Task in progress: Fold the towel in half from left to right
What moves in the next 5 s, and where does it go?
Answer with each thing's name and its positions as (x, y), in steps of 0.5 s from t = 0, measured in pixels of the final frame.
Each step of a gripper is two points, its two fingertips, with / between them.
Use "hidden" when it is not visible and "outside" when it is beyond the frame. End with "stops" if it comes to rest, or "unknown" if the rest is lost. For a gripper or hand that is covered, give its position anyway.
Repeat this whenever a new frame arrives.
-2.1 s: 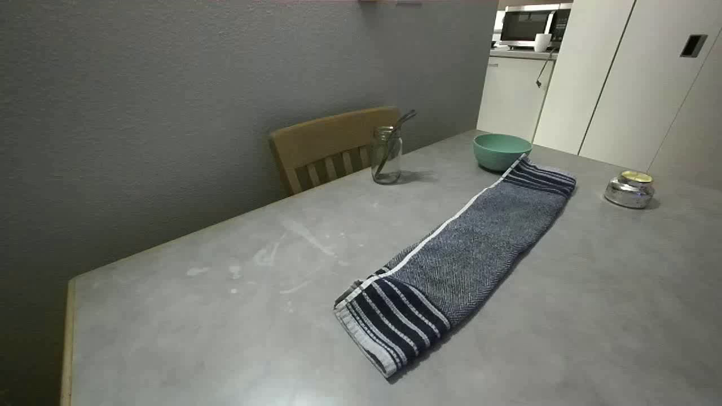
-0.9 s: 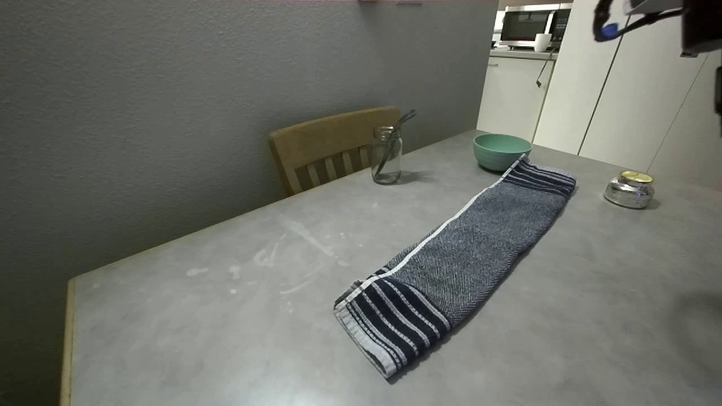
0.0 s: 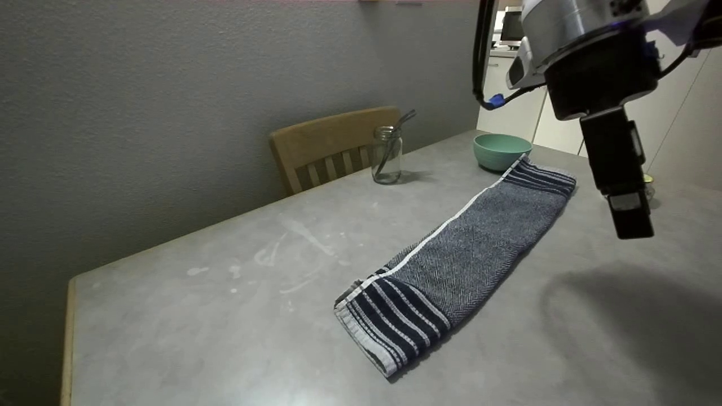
gripper: (631, 215)/(634, 234) (597, 219)/(596, 241) (561, 224)/(558, 248) (555, 223)/(551, 247) (502, 229)/(479, 258) (486, 240)/(460, 275) (485, 241)/(459, 275) (457, 244)/(424, 280) (433, 250)/(398, 286) (426, 260)/(391, 299) (409, 290)/(376, 337)

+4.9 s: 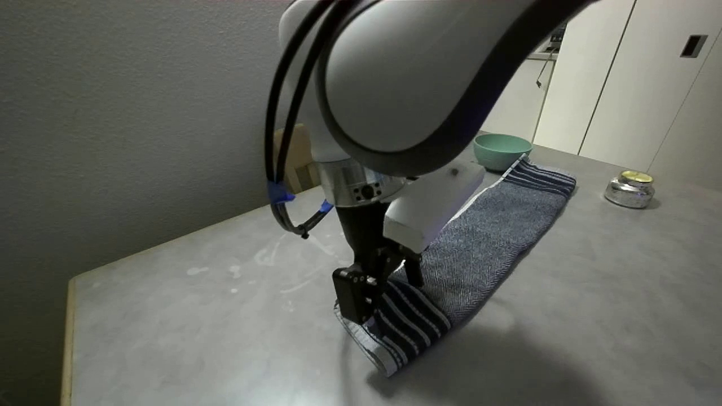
blue striped towel: (461, 261) (461, 261) (461, 261) (459, 261) (456, 260) (453, 259) (449, 258) (444, 250) (443, 234) (446, 222) (452, 214)
gripper: (413, 284)/(379, 329) (401, 297)/(369, 345) (391, 298)/(361, 347) (389, 299)/(358, 348) (378, 312)/(360, 342) (371, 319)/(367, 327) (365, 317)/(362, 324) (347, 285)/(343, 291) (345, 227)/(341, 232) (348, 191)/(343, 197) (365, 163)/(360, 169)

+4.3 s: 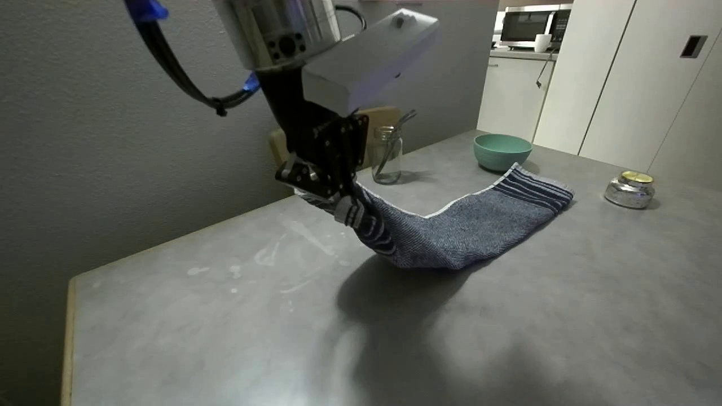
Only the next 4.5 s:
blue striped towel: (443, 224) (450, 216) (457, 208) (465, 201) (477, 194) (489, 188) (499, 198) (508, 209) stops
gripper: (348, 200)/(343, 206) (357, 173)/(352, 179) (406, 152)/(401, 158) (471, 138)/(470, 143) (504, 122)/(504, 126) (524, 103)/(524, 107) (549, 93)/(550, 95) (565, 117)/(575, 125) (561, 108)/(584, 123) (605, 47)/(638, 58)

